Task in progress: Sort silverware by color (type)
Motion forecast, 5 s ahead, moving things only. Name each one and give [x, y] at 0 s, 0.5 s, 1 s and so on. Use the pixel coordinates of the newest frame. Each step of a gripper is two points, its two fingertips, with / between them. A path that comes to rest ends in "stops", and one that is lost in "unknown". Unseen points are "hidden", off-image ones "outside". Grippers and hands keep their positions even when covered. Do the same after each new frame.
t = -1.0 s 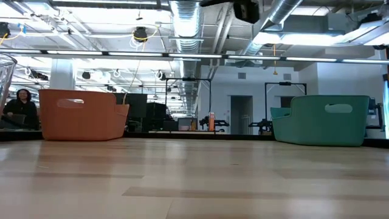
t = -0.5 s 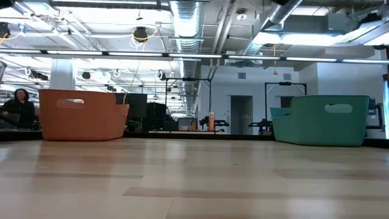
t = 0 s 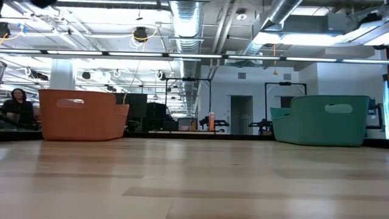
robot's left gripper: outside outside [138, 8]/[137, 0] [122, 40]/[120, 33] [110, 30]/[107, 25] [94, 32]/[94, 32] [98, 33]/[98, 33] [96, 42]/[96, 42] [102, 54]/[102, 54] stops
robot's right gripper: outside outside outside [308, 31]/[308, 31] [313, 32]/[313, 33] [314, 30]/[313, 30] [307, 40]/[307, 40] [308, 50]/[308, 50] [308, 59]/[307, 61] stops

